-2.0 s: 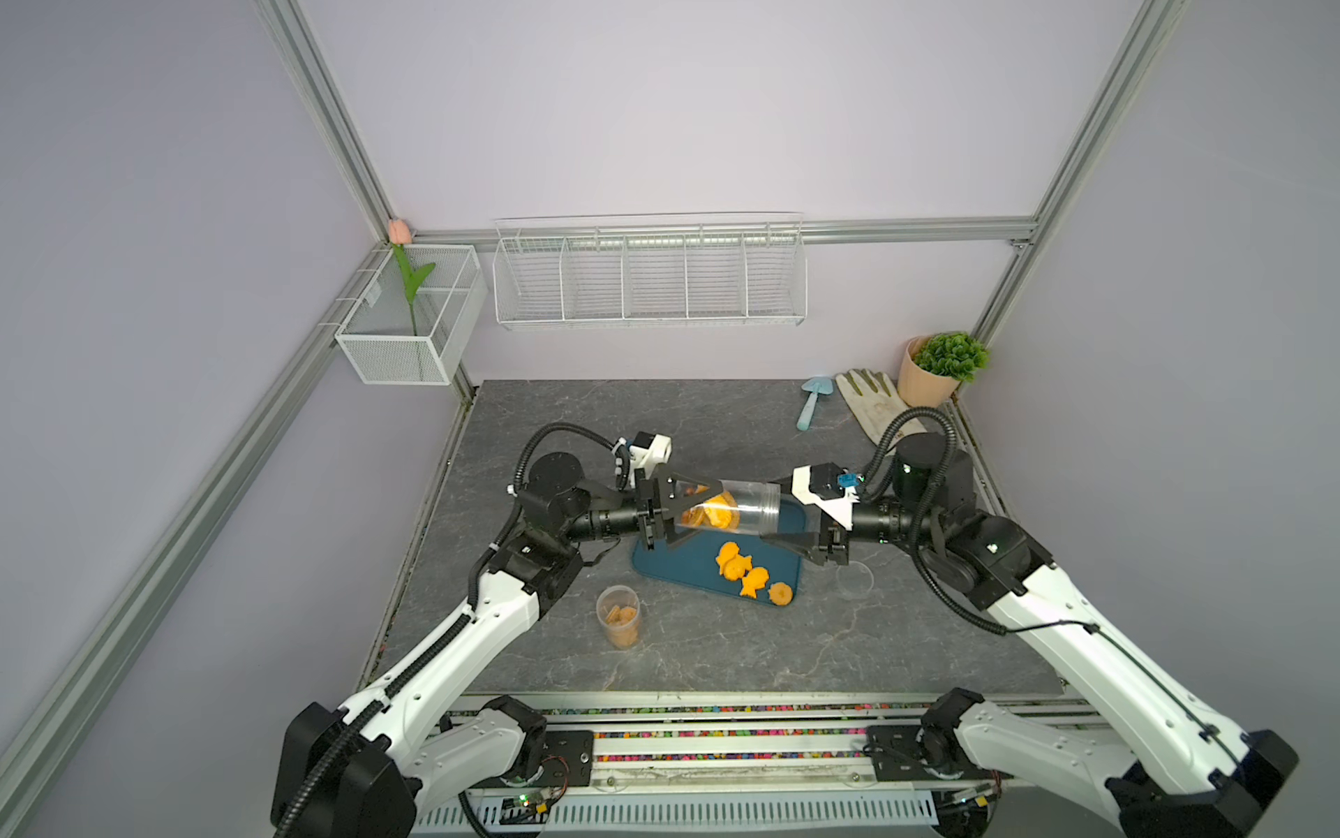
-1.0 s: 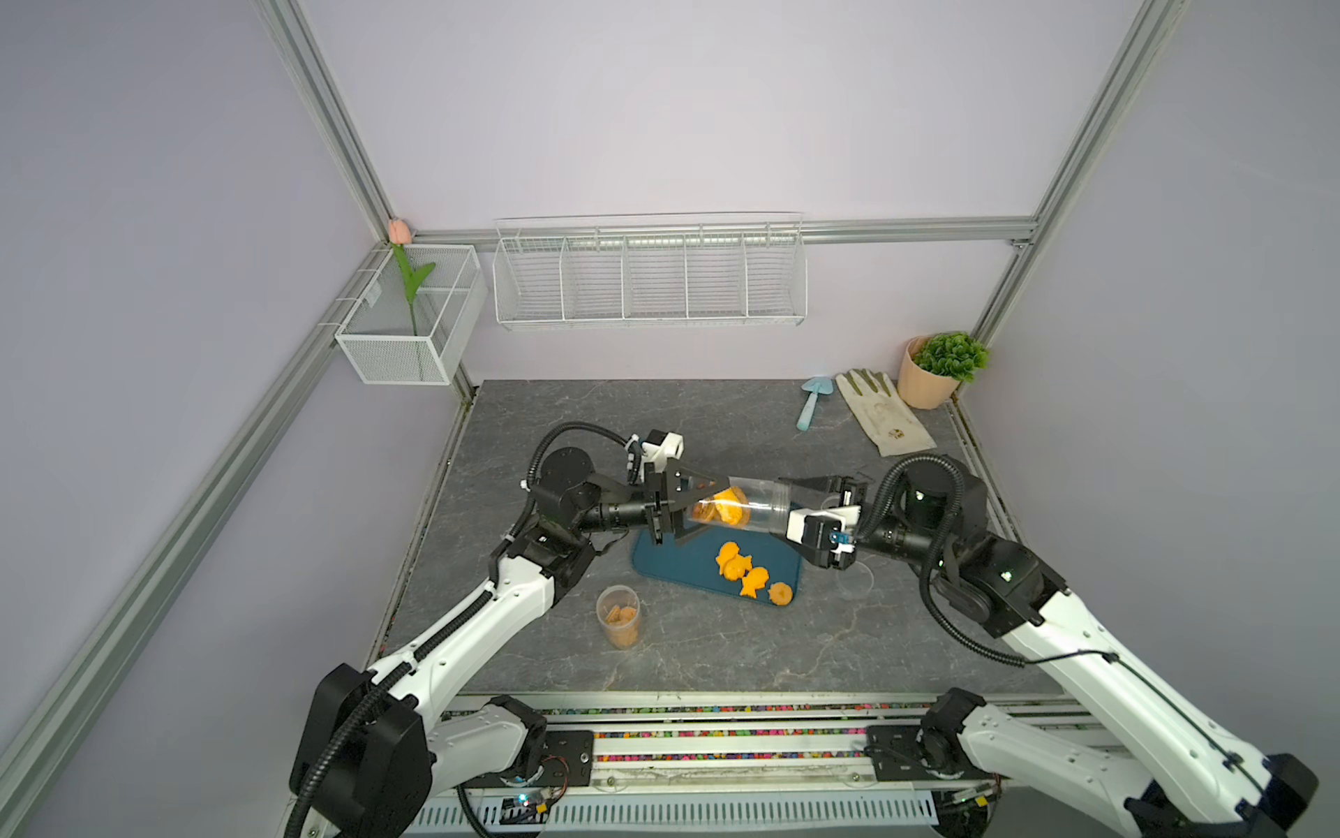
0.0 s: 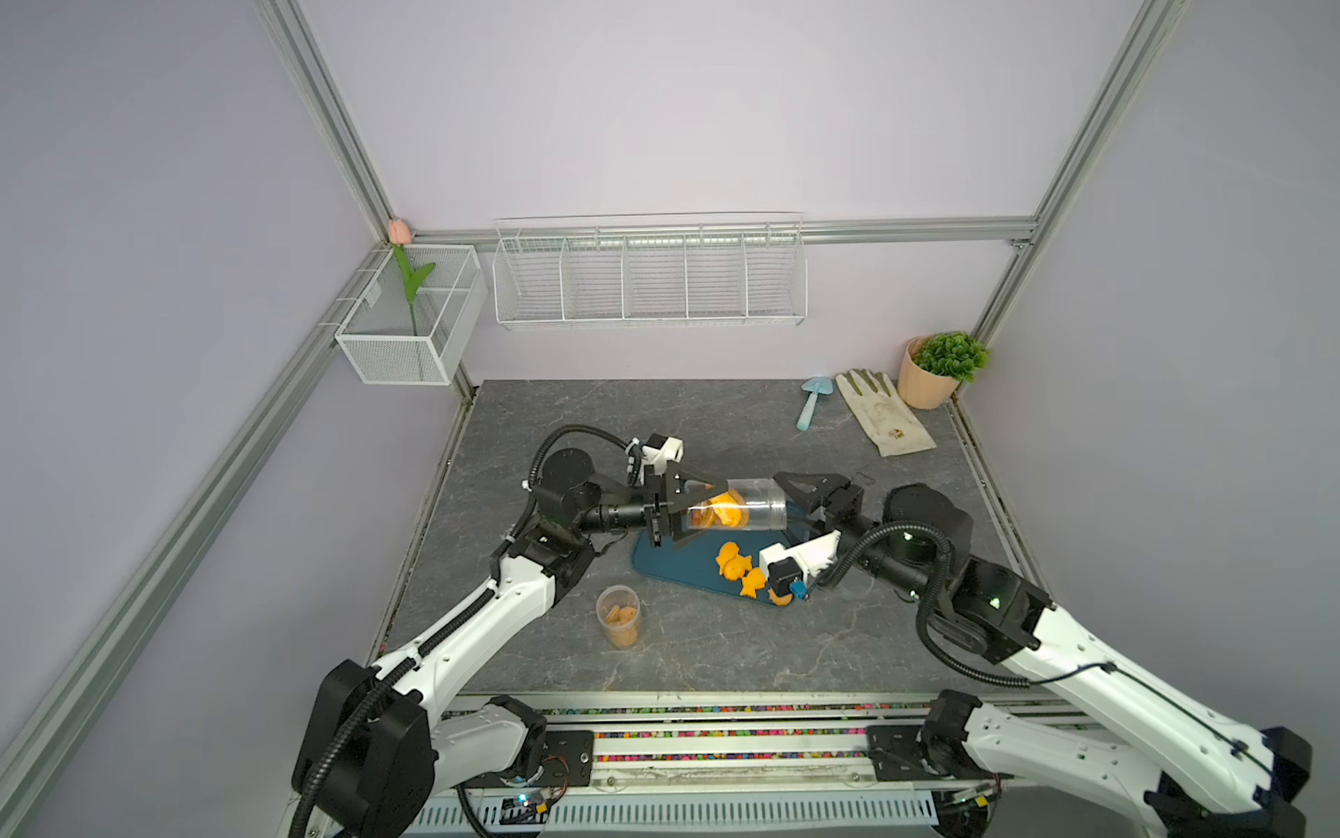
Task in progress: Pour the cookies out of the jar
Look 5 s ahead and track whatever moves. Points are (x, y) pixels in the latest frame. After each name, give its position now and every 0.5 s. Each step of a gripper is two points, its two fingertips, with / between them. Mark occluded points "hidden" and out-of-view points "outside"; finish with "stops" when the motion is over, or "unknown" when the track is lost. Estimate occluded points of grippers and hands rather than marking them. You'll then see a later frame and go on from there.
robot's right gripper: (776, 513)/(777, 478) (780, 516)/(784, 480) (789, 522)/(796, 482) (787, 523)/(795, 482) (792, 529)/(816, 468) (856, 440)/(909, 418) (786, 451)/(803, 477) (765, 462)/(769, 496) (770, 473)/(769, 511) (773, 479)/(771, 511) (773, 489)/(773, 513)

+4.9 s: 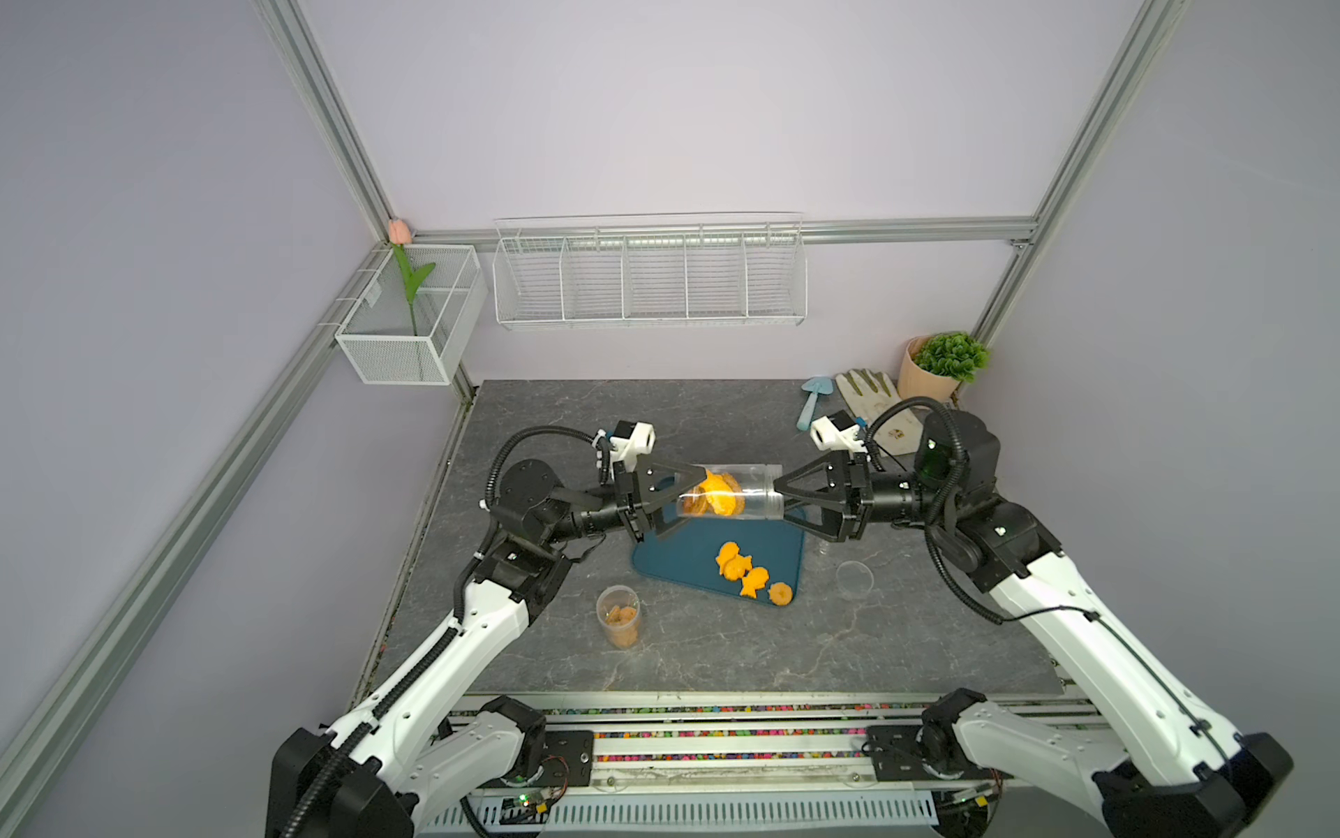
robot's right gripper: (774, 487)/(773, 512) (767, 492)/(767, 516) (769, 501)/(772, 516) (766, 503)/(771, 498) (765, 514)/(771, 479) (764, 517)/(770, 471) (770, 517)/(774, 471) (785, 507)/(787, 489) (814, 446)/(860, 406) (782, 467)/(801, 495) (759, 468)/(770, 502)

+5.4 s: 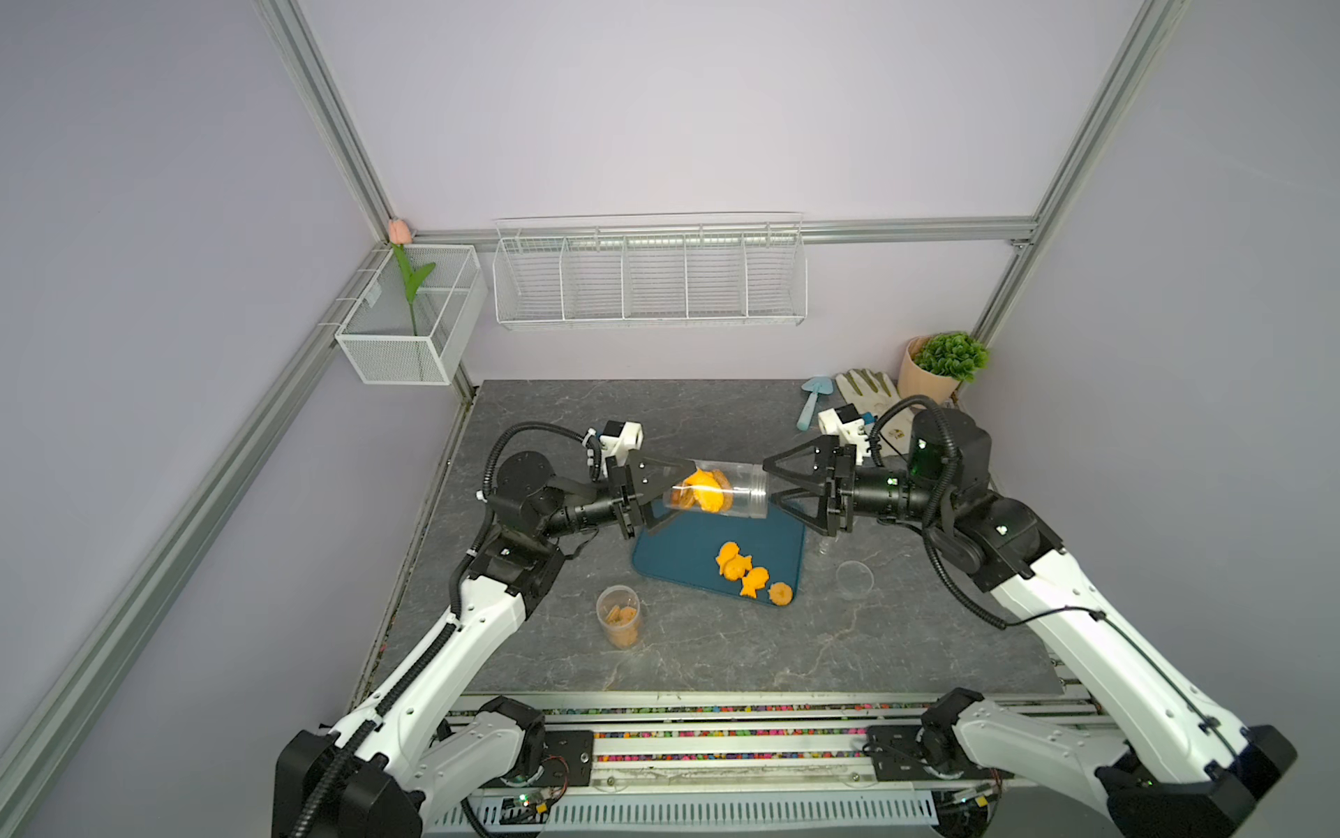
robot's right gripper: (763, 465)/(771, 499) (747, 472)/(756, 508) (746, 472)/(753, 508) (749, 477)/(755, 514) (748, 490)/(754, 524) (749, 495)/(754, 520) (751, 503)/(758, 520) (762, 516)/(771, 498) (760, 498)/(772, 482) (750, 490)/(765, 503) (745, 491)/(758, 505)

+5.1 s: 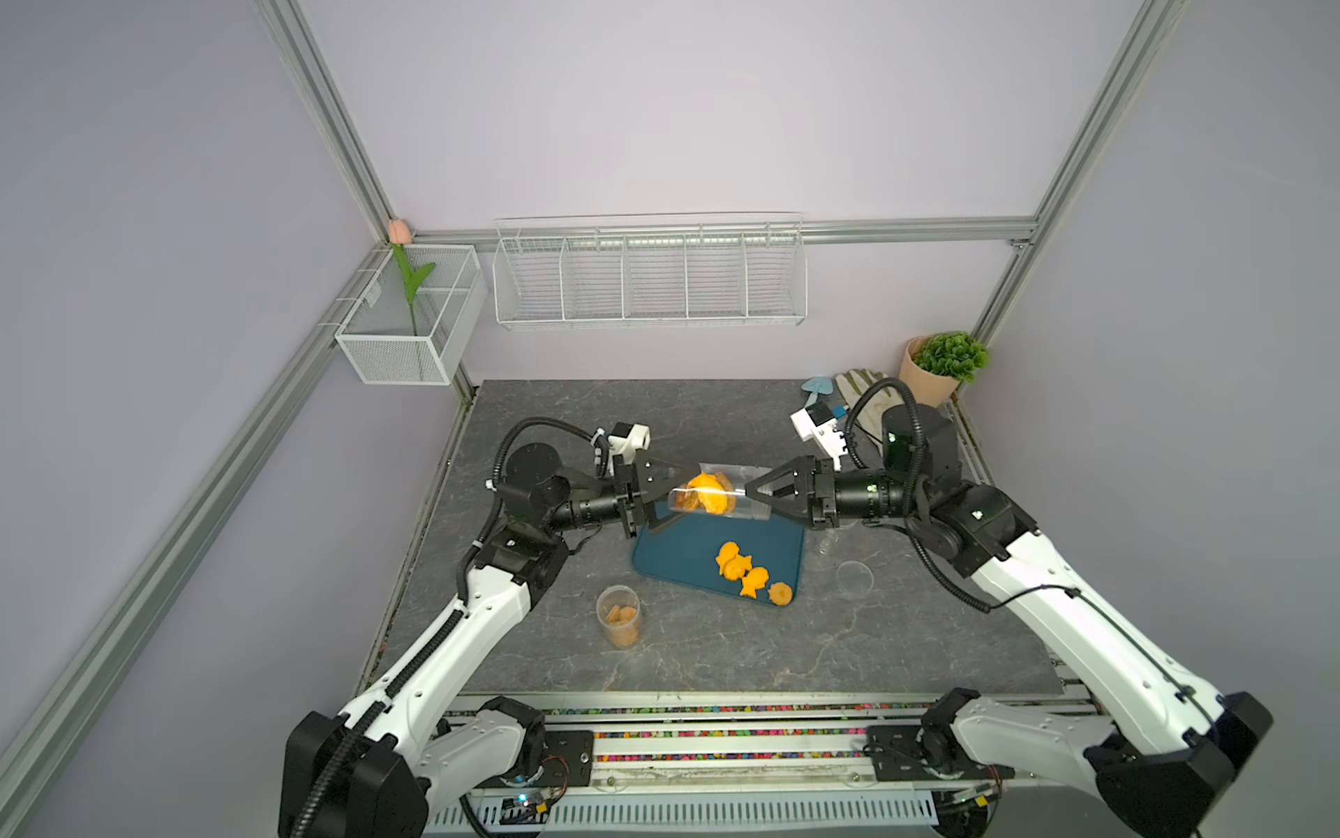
clear round jar lid: (766, 492) (767, 494) (768, 490) (770, 492) (775, 503) (778, 512) (785, 522) (821, 503) (864, 495) (888, 556) (876, 645)
robot's right gripper: (745, 491)/(757, 504) (750, 495)/(758, 504) (753, 506)/(759, 494) (751, 518)/(759, 479) (758, 527)/(768, 479) (770, 528)/(775, 486) (777, 533)/(782, 492) (786, 545)/(791, 505) (851, 496)/(886, 467) (866, 571)/(907, 569) (868, 671)/(910, 673)

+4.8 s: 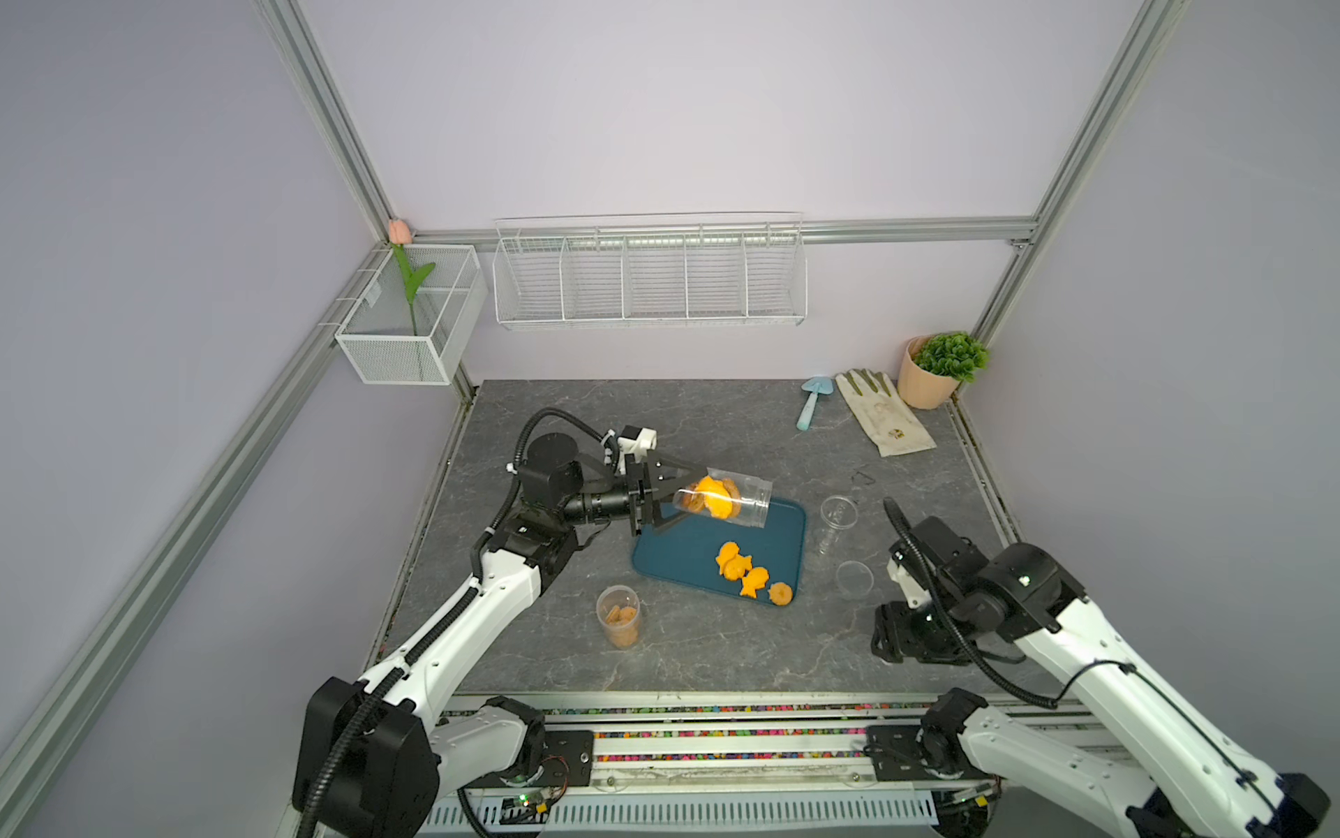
clear plastic cookie jar: (724, 497) (722, 503) (720, 507) (718, 509) (718, 513) (715, 516) (706, 522) (701, 532) (687, 526) (677, 526) (670, 526)
clear round jar lid: (886, 633) (861, 664) (842, 654) stops
orange fish-shaped cookie: (716, 497) (714, 505) (714, 507) (712, 510) (712, 514) (708, 517) (699, 522) (695, 532) (683, 528) stops
brown star-shaped cookie: (699, 497) (697, 503) (697, 507) (696, 509) (695, 513) (692, 514) (685, 517) (680, 526) (668, 522) stops
orange pretzel-shaped cookie: (695, 501) (693, 507) (693, 511) (691, 513) (691, 517) (688, 519) (680, 522) (676, 528) (664, 524) stops
brown heart-shaped ring cookie: (687, 499) (685, 505) (685, 509) (683, 511) (683, 515) (680, 516) (674, 517) (672, 524) (660, 520) stops
robot's left gripper: (701, 502)/(704, 474) (700, 509)/(704, 481) (699, 512)/(703, 485) (697, 512)/(702, 485) (698, 518)/(703, 490) (693, 521)/(698, 494) (686, 524)/(695, 500) (682, 533)/(695, 511) (667, 526)/(682, 505) (653, 524)/(672, 504) (644, 523)/(666, 504)
robot's right gripper: (876, 648)/(918, 650) (849, 664)/(890, 665) (827, 654)/(865, 655) (823, 655)/(861, 655) (816, 656)/(867, 655) (827, 614)/(879, 615) (844, 602)/(898, 604) stops

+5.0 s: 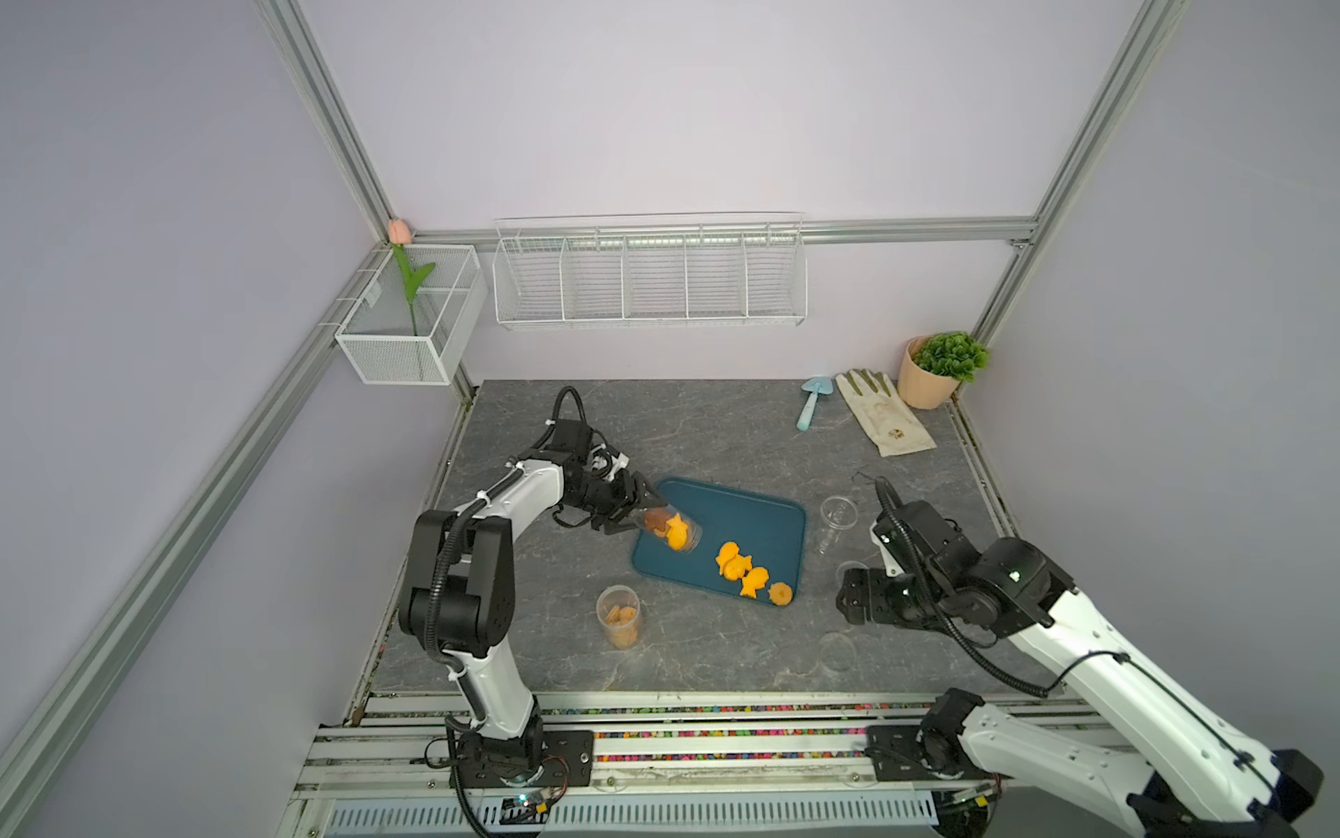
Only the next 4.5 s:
clear plastic cookie jar: (670, 526) (668, 519) (666, 521) (659, 498) (667, 471) (683, 465) (698, 466) stops
orange fish-shaped cookie: (676, 532) (682, 527) (722, 517) stops
brown star-shaped cookie: (662, 524) (667, 522) (703, 556) stops
orange pretzel-shaped cookie: (660, 526) (663, 524) (688, 543) stops
brown heart-shaped ring cookie: (653, 520) (657, 520) (685, 535) stops
robot's left gripper: (644, 523)/(666, 504) (638, 518)/(655, 494) (629, 523)/(649, 503) (624, 487)/(643, 464) (642, 480)/(649, 451) (662, 476)/(659, 445) (684, 477)/(680, 446) stops
robot's right gripper: (839, 602)/(892, 607) (837, 606)/(890, 611) (833, 605)/(885, 609) (831, 593)/(883, 598) (792, 503)/(826, 516) (751, 464)/(770, 481) (718, 461)/(734, 478) (702, 472)/(716, 492) stops

